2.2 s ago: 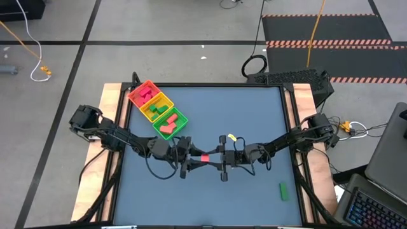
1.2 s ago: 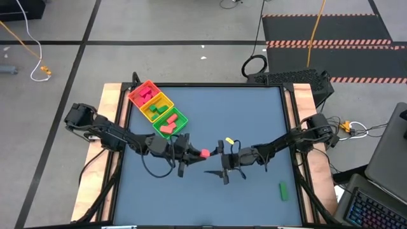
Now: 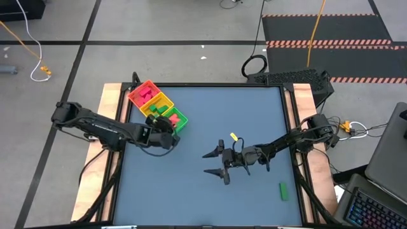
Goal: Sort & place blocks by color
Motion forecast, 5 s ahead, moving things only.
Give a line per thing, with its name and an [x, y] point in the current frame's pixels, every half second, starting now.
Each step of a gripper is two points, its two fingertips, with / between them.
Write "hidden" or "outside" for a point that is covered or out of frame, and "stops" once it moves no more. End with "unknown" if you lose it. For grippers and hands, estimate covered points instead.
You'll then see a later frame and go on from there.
green rectangular block: [284, 191] [284, 191] [284, 191] [284, 191] [284, 191] [284, 191] [284, 191] hidden hidden [266, 192] [245, 169]
robot's left gripper: [172, 123]/[174, 125] [172, 123]/[174, 125] [170, 122]/[177, 128] [187, 127]/[193, 137] [192, 131]/[197, 142] [193, 129]/[198, 139] [193, 133]/[197, 143] [193, 138]/[196, 148] [192, 141]/[196, 152] [192, 143]/[196, 154] [199, 128]/[201, 139]
robot's right gripper: [203, 169]/[202, 157] [203, 169]/[202, 156] [203, 168]/[202, 155] [206, 163]/[207, 150] [237, 179]/[240, 168] [270, 186]/[279, 179] [277, 197]/[287, 191] [279, 197]/[289, 191] [278, 195]/[286, 190] [281, 196]/[284, 194] [245, 171]/[246, 168]

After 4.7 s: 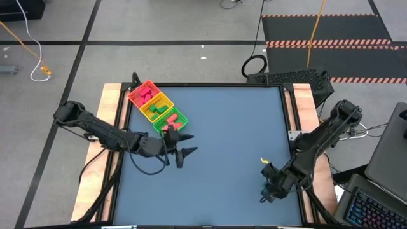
green rectangular block: [266, 192] [230, 153] [217, 137] [208, 128] [207, 130] [207, 129] [204, 125] [189, 109] [165, 107] [159, 109] [159, 110]
robot's left gripper: [194, 137]/[197, 148] [201, 124]/[203, 135] [203, 120]/[203, 133] [205, 119]/[207, 132] [210, 123]/[211, 135] [211, 122]/[212, 134] [211, 124]/[211, 129] [195, 109]/[197, 114] [162, 90]/[165, 93] [160, 93]/[165, 95] [160, 92]/[170, 98]
robot's right gripper: [270, 194]/[272, 191] [231, 156]/[231, 152] [211, 133]/[211, 129] [205, 134]/[205, 130] [204, 133]/[204, 129] [205, 134]/[204, 129] [204, 132]/[204, 127] [206, 137]/[205, 125] stops

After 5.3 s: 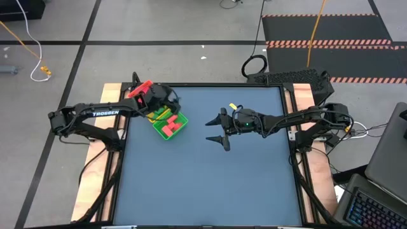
robot's left gripper: [170, 91]/[178, 97] [183, 98]/[189, 104] [174, 98]/[181, 103] [169, 99]/[176, 104] [174, 102]/[180, 108] [164, 100]/[171, 105] [172, 99]/[177, 105] [193, 113]/[194, 123] [191, 120]/[191, 124] [177, 131]/[177, 131] [166, 135]/[166, 135]
robot's right gripper: [205, 137]/[205, 125] [205, 137]/[205, 125] [205, 137]/[205, 125] [206, 138]/[206, 125] [206, 138]/[205, 125] [206, 138]/[205, 125] [206, 138]/[206, 125] [204, 130]/[206, 118] [213, 129]/[214, 120] [238, 131]/[238, 130] [247, 133]/[247, 133]

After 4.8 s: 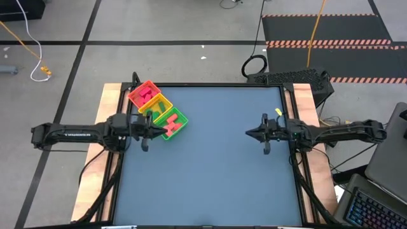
robot's left gripper: [168, 131]/[168, 131] [165, 135]/[165, 135] [163, 133]/[163, 133] [159, 135]/[159, 135] stops
robot's right gripper: [246, 132]/[246, 132] [248, 135]/[248, 135] [250, 140]/[250, 140] [254, 139]/[254, 139] stops

